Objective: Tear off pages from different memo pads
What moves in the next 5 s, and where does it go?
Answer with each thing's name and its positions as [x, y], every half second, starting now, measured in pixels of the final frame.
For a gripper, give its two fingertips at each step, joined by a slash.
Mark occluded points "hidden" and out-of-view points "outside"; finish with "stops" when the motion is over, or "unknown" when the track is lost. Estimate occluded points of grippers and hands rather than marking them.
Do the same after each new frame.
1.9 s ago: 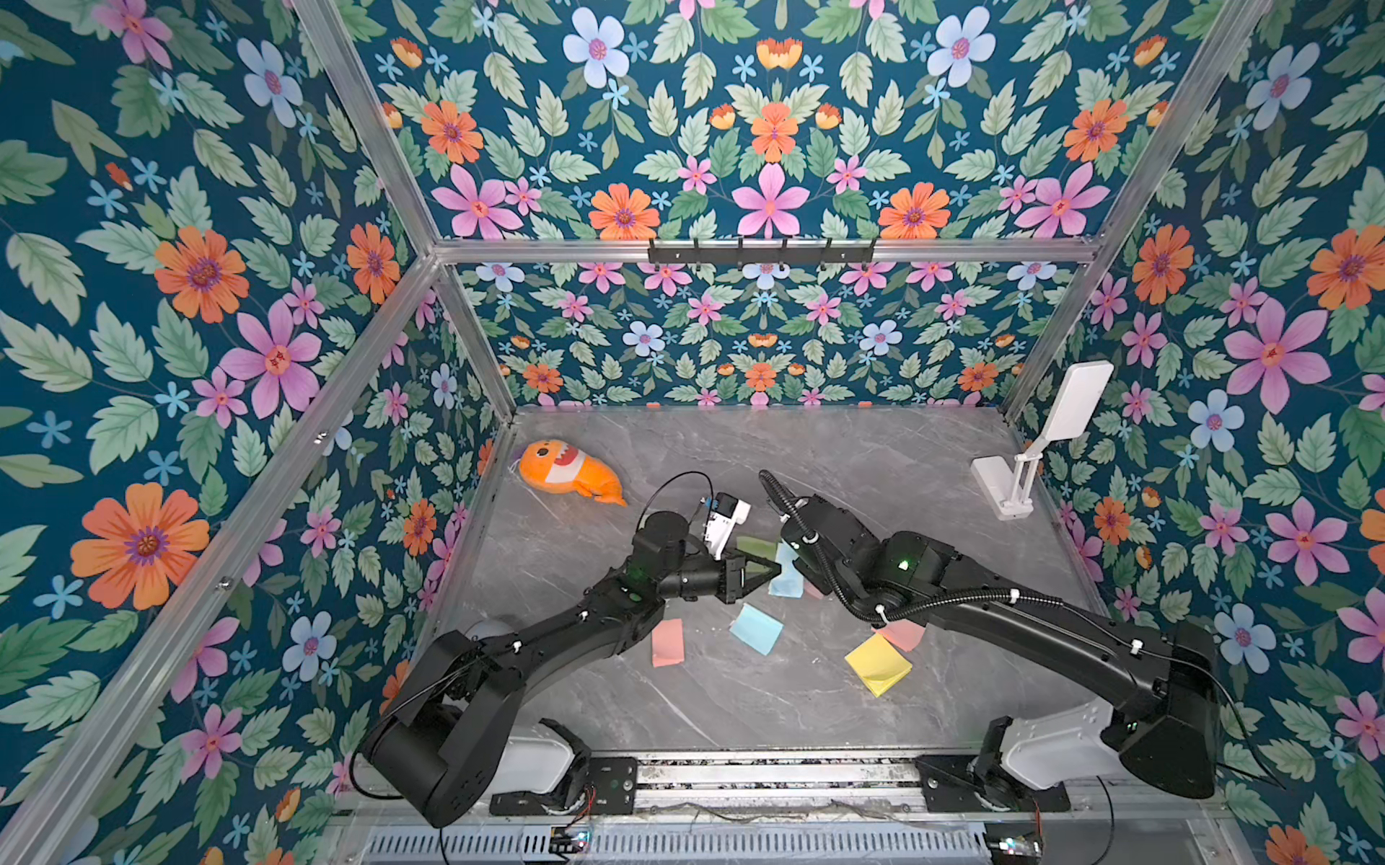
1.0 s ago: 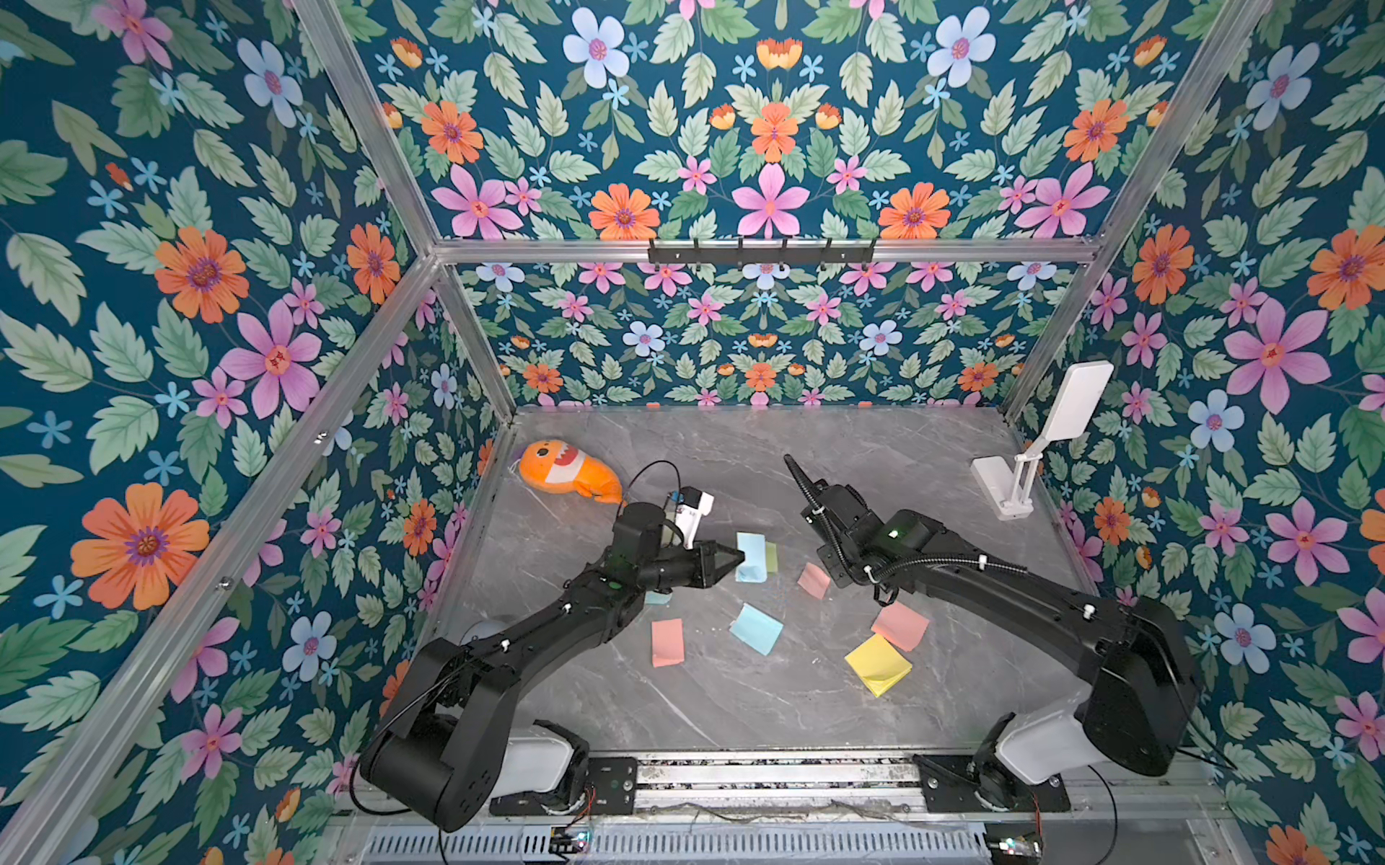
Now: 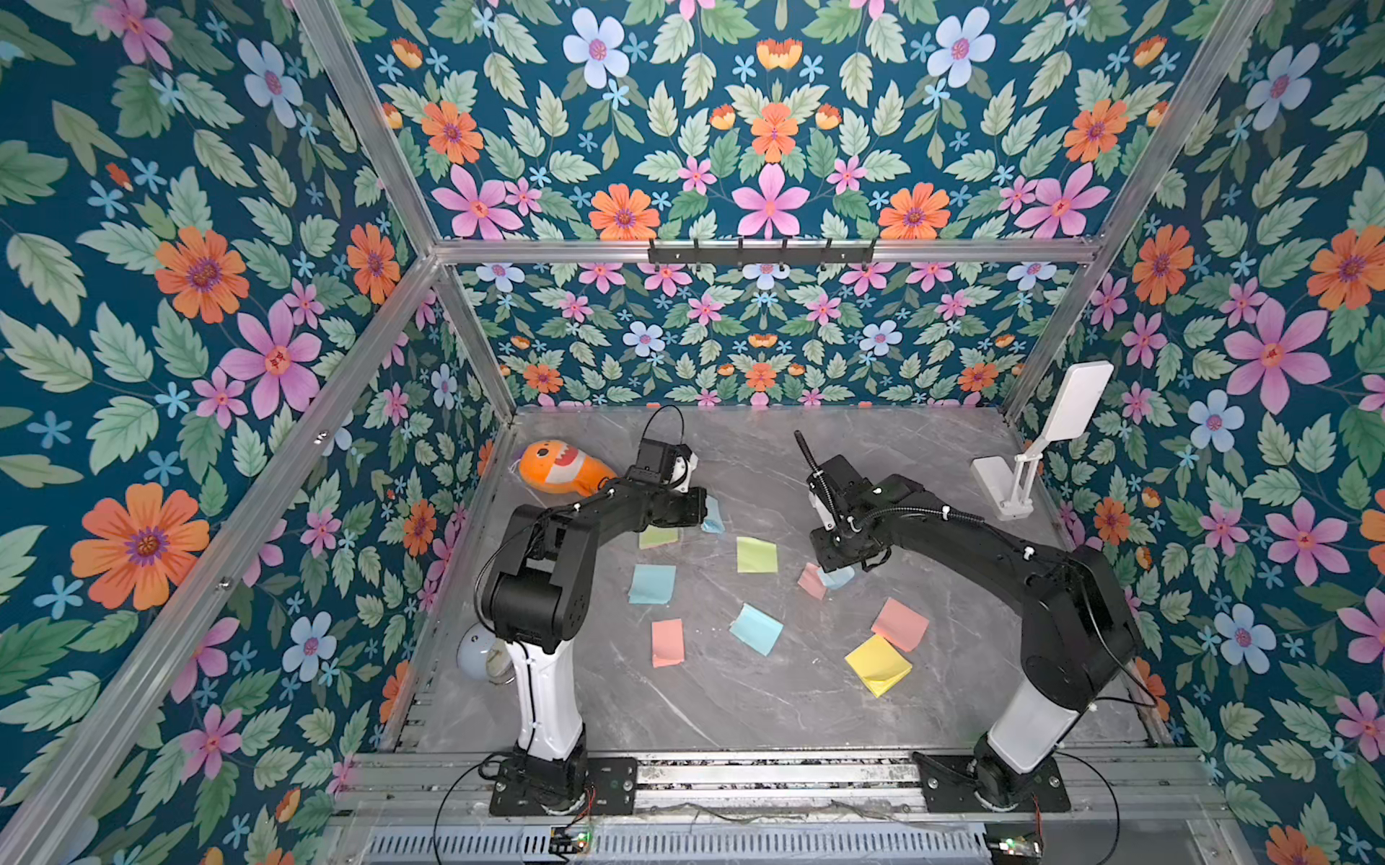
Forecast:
yellow memo pad: [876, 664] [876, 664] [876, 664] [876, 664] [872, 663] [870, 660] [870, 660] [868, 658] [861, 651] [851, 638] [830, 611]
yellow memo page: [876, 662] [876, 662] [876, 662] [876, 662] [872, 661] [870, 658] [870, 657] [868, 656] [861, 649] [851, 636] [830, 608]
robot's left gripper: [707, 513]/[707, 513] [677, 504]/[695, 505] [804, 575]/[822, 584] [819, 644]/[834, 652] [804, 638]/[821, 645] [809, 655]/[825, 661] [816, 655]/[831, 659] [830, 660]/[846, 666] [841, 665]/[849, 669] [803, 629]/[820, 632] [808, 601]/[823, 597]
robot's right gripper: [821, 560]/[845, 551] [871, 576]/[910, 579] [893, 652]/[926, 672] [883, 654]/[911, 671] [851, 671]/[877, 687] [881, 653]/[910, 676] [865, 661]/[893, 680] [887, 653]/[914, 674] [881, 663]/[887, 668] [872, 647]/[873, 648] [849, 622]/[849, 623]

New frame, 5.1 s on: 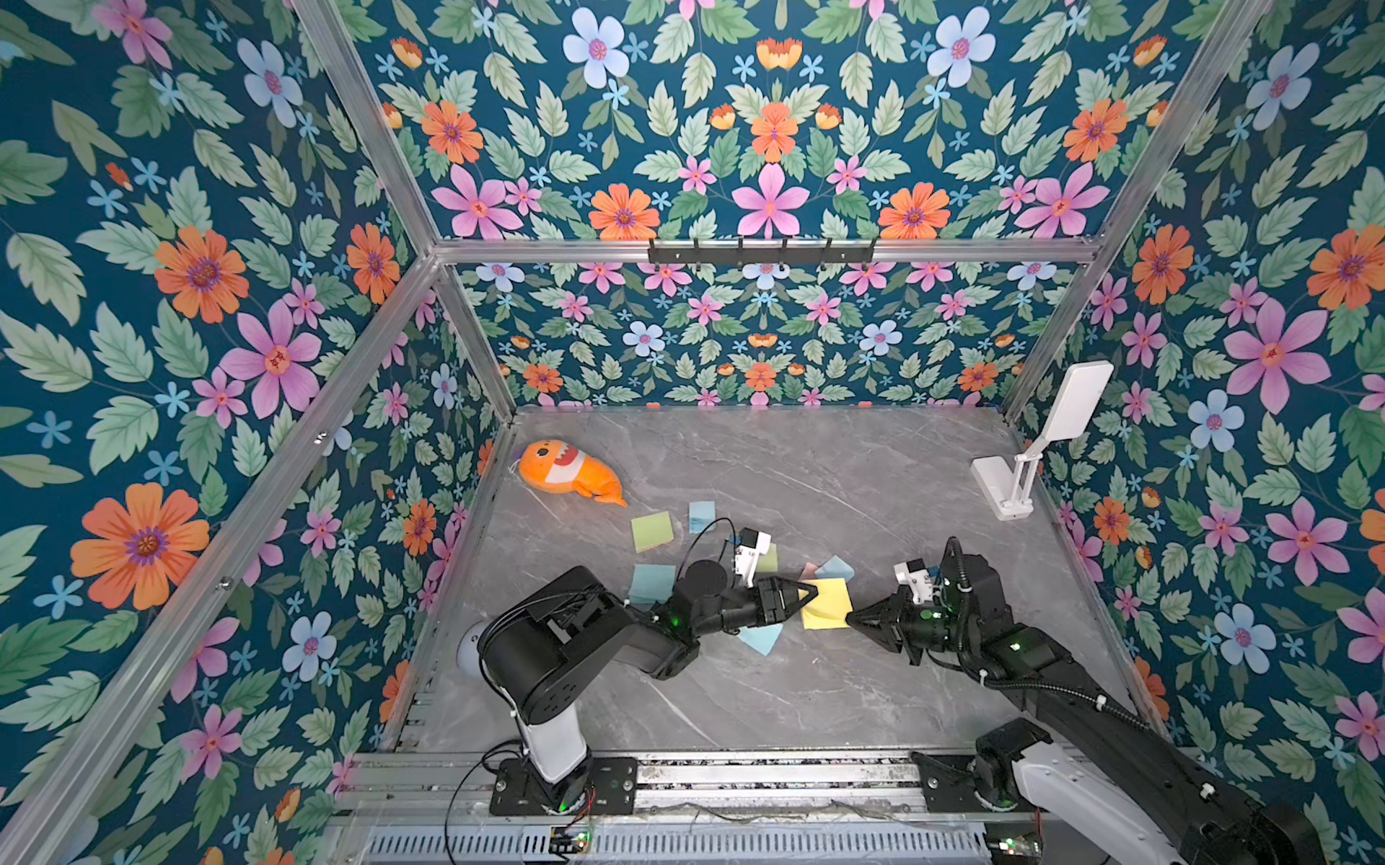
yellow memo pad: [824, 603] [818, 601] [811, 601] [801, 612] [798, 612] [796, 612] [794, 612] hidden [786, 604] [774, 587] [768, 575]
yellow memo page: [824, 601] [818, 599] [811, 599] [801, 610] [798, 610] [796, 610] [794, 610] hidden hidden [776, 587] [773, 573]
robot's left gripper: [807, 595]/[816, 592] [797, 592]/[809, 587] [804, 580]/[805, 580] [796, 590]/[797, 589] [796, 589]/[797, 588] [796, 590]/[797, 589] [798, 590]/[798, 589] [799, 592]/[800, 592] [794, 589]/[798, 584] [754, 578]/[771, 584] [773, 575]/[785, 583]
robot's right gripper: [845, 619]/[846, 619] [842, 611]/[842, 612] [836, 607]/[843, 621] [818, 620]/[841, 615] [797, 628]/[821, 613] [797, 621]/[817, 607] [789, 624]/[804, 611] [800, 600]/[801, 599] [802, 602]/[802, 601] [800, 572]/[801, 572] [799, 566]/[800, 565]

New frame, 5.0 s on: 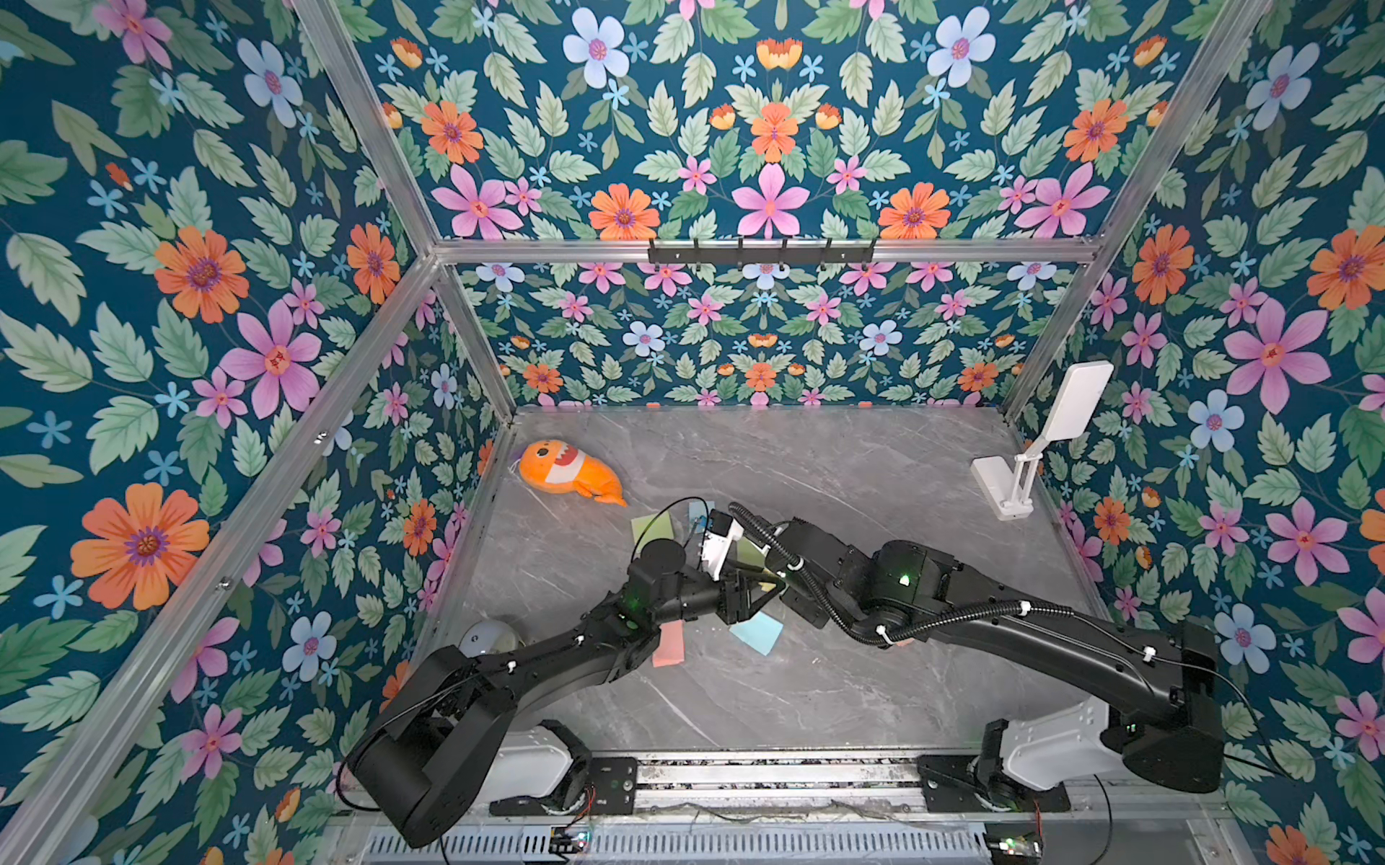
yellow memo pad: [768, 575] [777, 575] [766, 575] [735, 583] [705, 596] [716, 581] [729, 583] [740, 602] [745, 604] [721, 584] [721, 586]
yellow memo page: [773, 573] [784, 571] [850, 553] [878, 549] [862, 559] stops
large light blue memo pad: [755, 629] [755, 629] [755, 629] [755, 629] [755, 629] [755, 629] [755, 629] [773, 637] [799, 649] stops
robot's left gripper: [771, 575]/[784, 584] [782, 579]/[782, 579] [765, 584]/[766, 584] [728, 593]/[729, 593] [703, 601]/[705, 600] [705, 583]/[707, 582] [739, 576]/[740, 576] [716, 615]/[717, 614] [745, 604]/[747, 603] [716, 589]/[717, 588] [715, 579]/[740, 578]
robot's right gripper: [800, 566]/[800, 565] [809, 553]/[810, 552] [878, 519]/[879, 518] [868, 544]/[869, 544] [837, 540]/[867, 535] [856, 541]/[888, 538] [850, 544]/[882, 543] [839, 550]/[869, 551] [837, 547]/[867, 551] [853, 570]/[884, 573] [909, 606]/[945, 624]

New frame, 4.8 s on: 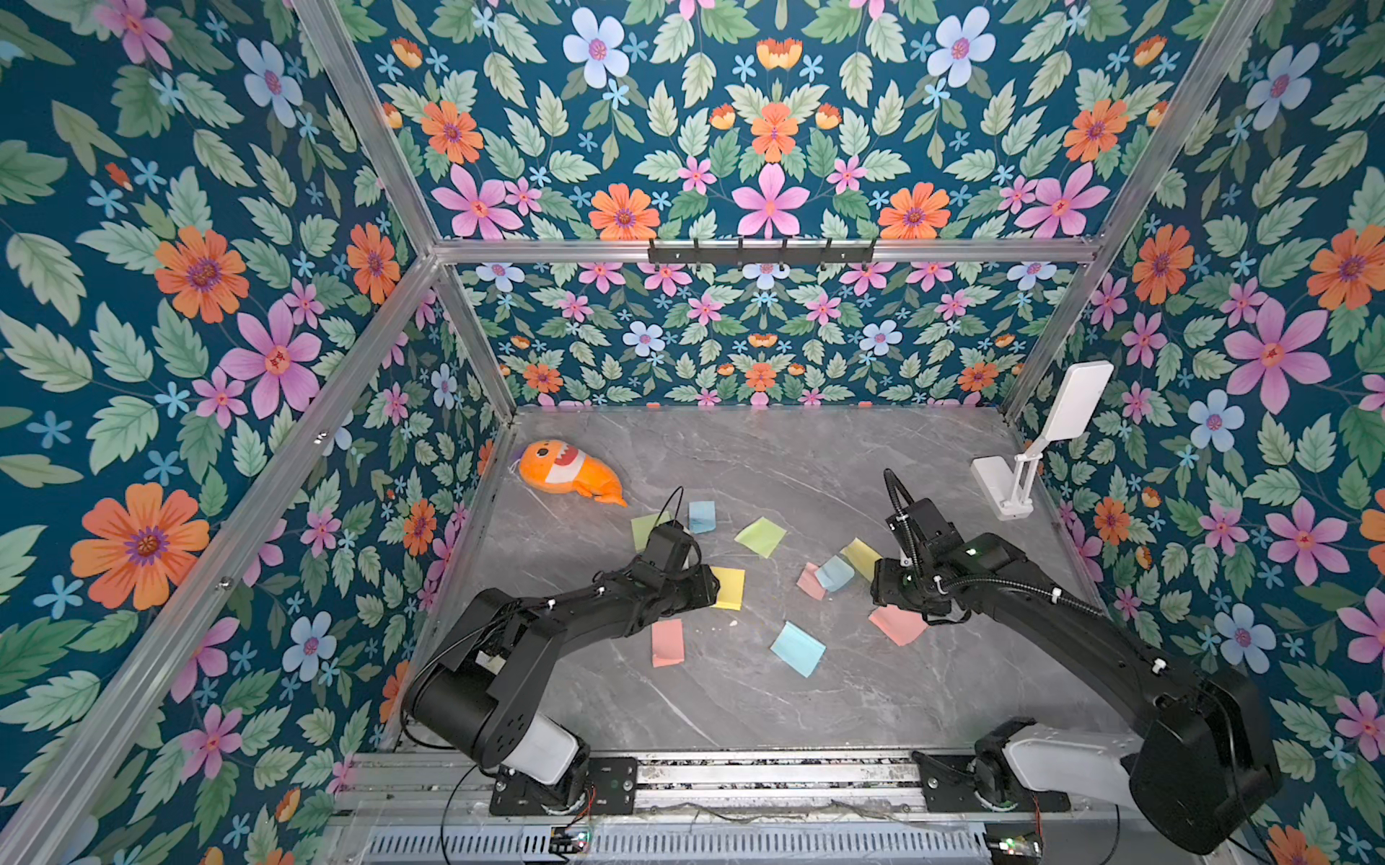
pink memo pad: [898, 621] [898, 621] [898, 621] [898, 621] [898, 621] [893, 615] [876, 600] [859, 584] [823, 562] [796, 551] [779, 556]
pink memo page: [898, 621] [898, 621] [898, 621] [898, 621] [898, 621] [893, 615] [876, 600] [859, 584] [823, 562] [796, 551] [779, 556]
robot's left gripper: [697, 592]/[719, 587] [798, 566]/[825, 572] [859, 598]/[882, 607] [878, 613]/[887, 616] [881, 616]/[885, 618] [882, 619]/[887, 621] [886, 615]/[894, 618] [819, 569]/[839, 571] [803, 544]/[814, 542] [798, 529]/[798, 529] [768, 541]/[768, 541]
robot's right gripper: [873, 591]/[909, 598] [923, 619]/[954, 645] [904, 633]/[924, 658] [898, 625]/[913, 648] [899, 621]/[912, 643] [899, 625]/[911, 644] [907, 621]/[909, 624] [875, 596]/[876, 597] [820, 562]/[821, 563] [807, 555]/[813, 564] [789, 569]/[809, 572]

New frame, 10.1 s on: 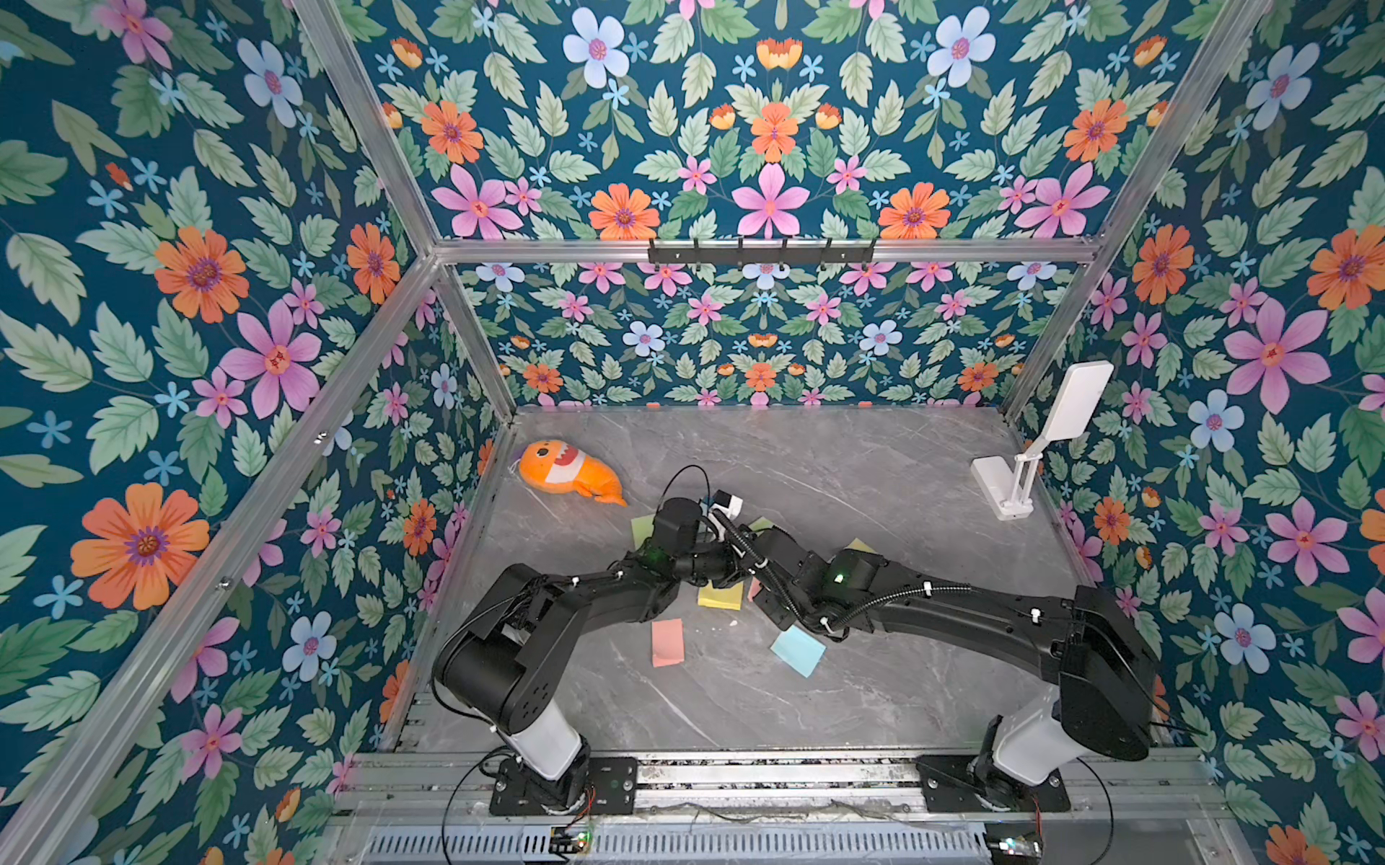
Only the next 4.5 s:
pink memo pad: [768, 582] [773, 572] [778, 568] [784, 566] [787, 565] [787, 569] [789, 575] [784, 564] [776, 529] [768, 495]
pink memo page: [768, 582] [773, 572] [783, 561] [797, 548] [802, 543] [801, 554] [807, 567] [823, 577] [859, 591] [894, 605]
robot's left gripper: [778, 558]/[778, 558] [775, 561]/[781, 557] [752, 554]/[769, 557] [784, 560]/[786, 561] [779, 567]/[780, 567] [781, 566]/[781, 566] [787, 575]/[788, 575] [772, 574]/[772, 574] [759, 521]/[759, 521] [772, 493]/[772, 493]
robot's right gripper: [772, 585]/[776, 581] [785, 571]/[786, 571] [795, 558]/[795, 558] [794, 559]/[794, 558] [868, 526]/[868, 525] [824, 562]/[852, 556] [798, 566]/[809, 561] [873, 544]/[874, 544] [874, 601]/[891, 598] [868, 584]/[905, 585]

